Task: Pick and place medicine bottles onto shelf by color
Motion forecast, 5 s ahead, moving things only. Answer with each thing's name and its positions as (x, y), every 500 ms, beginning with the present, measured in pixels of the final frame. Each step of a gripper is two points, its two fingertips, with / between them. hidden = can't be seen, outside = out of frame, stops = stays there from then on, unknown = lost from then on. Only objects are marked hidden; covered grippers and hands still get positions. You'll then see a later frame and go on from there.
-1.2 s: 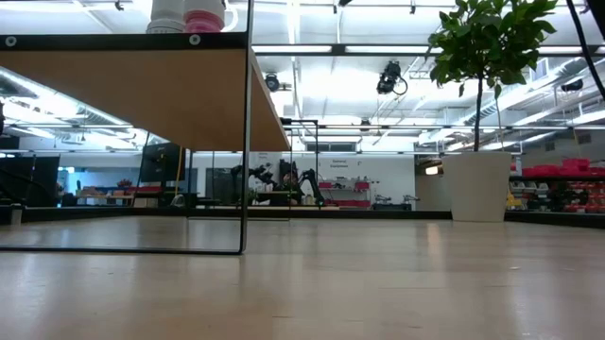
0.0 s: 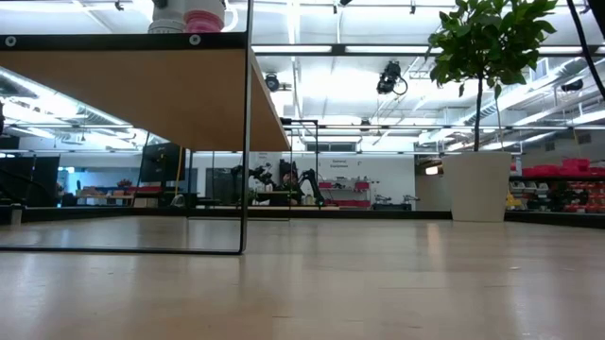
white medicine bottle: (167, 28) (146, 27) (124, 26) (116, 25) (116, 25) (116, 25) (118, 26) stops
robot's left gripper: (194, 34)/outside (171, 27)/outside (127, 15)/outside (129, 27)/outside outside outside outside outside outside (136, 1)/(136, 1) (152, 28)/(152, 28)
robot's right gripper: outside/(343, 4) outside/(343, 4) outside/(343, 4) outside/(342, 2) outside/(343, 3) outside outside (413, 10)/(414, 11) (436, 68)/(436, 68) (444, 102)/(444, 102) (441, 104)/(442, 106)

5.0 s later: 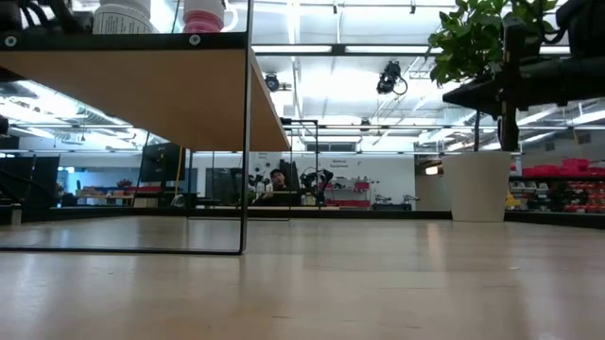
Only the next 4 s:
robot's left gripper: (152, 28)/(152, 28) (155, 67)/(153, 61) stops
robot's right gripper: (441, 104)/(442, 106) (442, 16)/(442, 18) outside outside outside outside outside stops

